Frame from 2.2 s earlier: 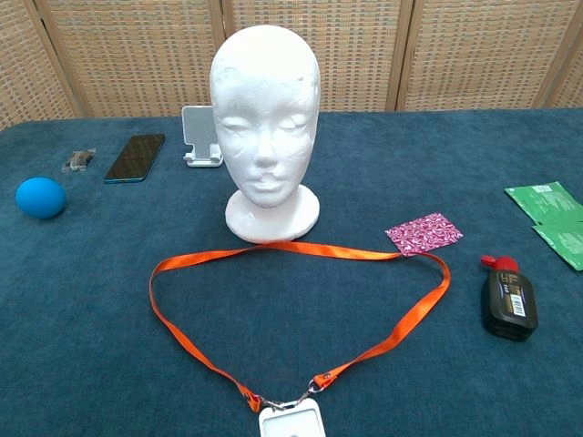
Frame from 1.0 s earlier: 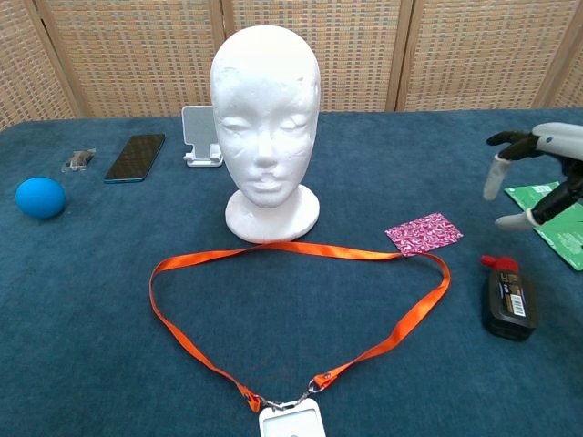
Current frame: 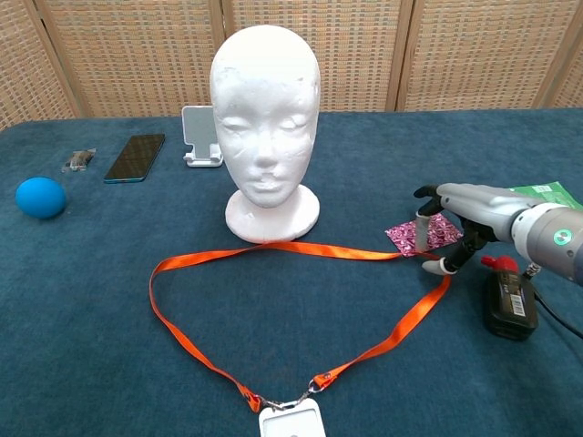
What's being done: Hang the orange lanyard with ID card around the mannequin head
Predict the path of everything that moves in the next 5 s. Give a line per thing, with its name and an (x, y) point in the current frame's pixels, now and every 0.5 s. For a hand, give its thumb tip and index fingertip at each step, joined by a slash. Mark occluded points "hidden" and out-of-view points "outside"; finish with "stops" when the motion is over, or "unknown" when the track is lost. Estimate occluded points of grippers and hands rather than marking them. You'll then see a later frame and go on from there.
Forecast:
left robot hand: outside outside outside (35, 209)/(52, 171) (120, 238)/(140, 214) (159, 259)/(172, 242) (173, 266)/(184, 251) (171, 269)/(182, 255) (167, 268)/(175, 260) (169, 267)/(173, 262) (172, 261)/(175, 258)
right robot hand: (424, 265)/(421, 250) (419, 261)/(421, 253) (416, 256)/(420, 251) (412, 255)/(415, 249) (409, 258)/(412, 252) (407, 260)/(410, 254) (407, 262)/(410, 256) (408, 262)/(411, 257) (408, 262)/(411, 256) (406, 261)/(408, 256) (403, 258)/(406, 253)

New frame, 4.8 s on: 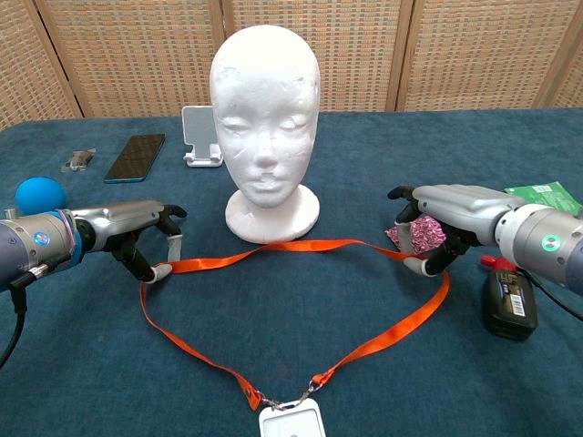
orange lanyard with ID card: (296, 338) (296, 334) (292, 330) (283, 314) (273, 269) (271, 164) (267, 144) (266, 135) (269, 155) (277, 213) (280, 229)
left robot hand: (170, 268)/(173, 264) (175, 249)/(179, 246) (157, 228)/(161, 226) (133, 189)/(139, 187) (125, 139)/(133, 137) (123, 51)/(129, 46) (105, 5)/(112, 2) (116, 6)/(122, 3) (124, 28)/(132, 6) (133, 58)/(147, 1) (95, 123)/(124, 22)
right robot hand: (404, 260)/(407, 255) (401, 254)/(404, 249) (400, 248)/(402, 243) (394, 224)/(395, 218) (394, 118)/(396, 109) (385, 36)/(391, 27) outside outside (392, 10)/(392, 0) (398, 35)/(388, 0) (469, 53)/(469, 0)

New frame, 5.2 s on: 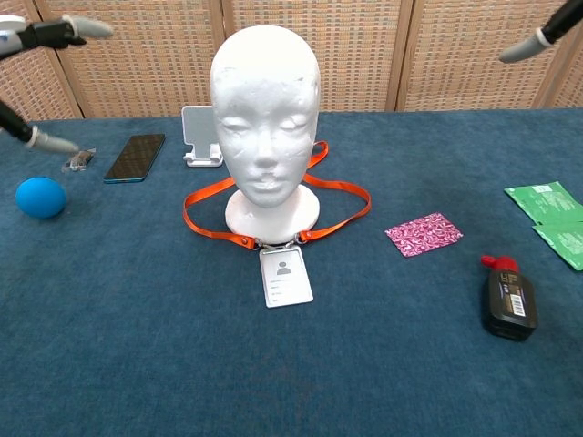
orange lanyard with ID card: (280, 229) (280, 229) (280, 229) (280, 229) (280, 229) (282, 232) (284, 242) (286, 271) (288, 285) (284, 299) (283, 300)
left robot hand: (77, 148)/(112, 32) (89, 215)/(153, 125) (139, 219)/(213, 194) (184, 254)/(246, 238) (215, 274)/(266, 266) (230, 287)/(277, 281) (229, 304)/(281, 298) (222, 347)/(281, 344) (219, 367)/(283, 366) (208, 319)/(268, 338) (115, 193)/(189, 200)

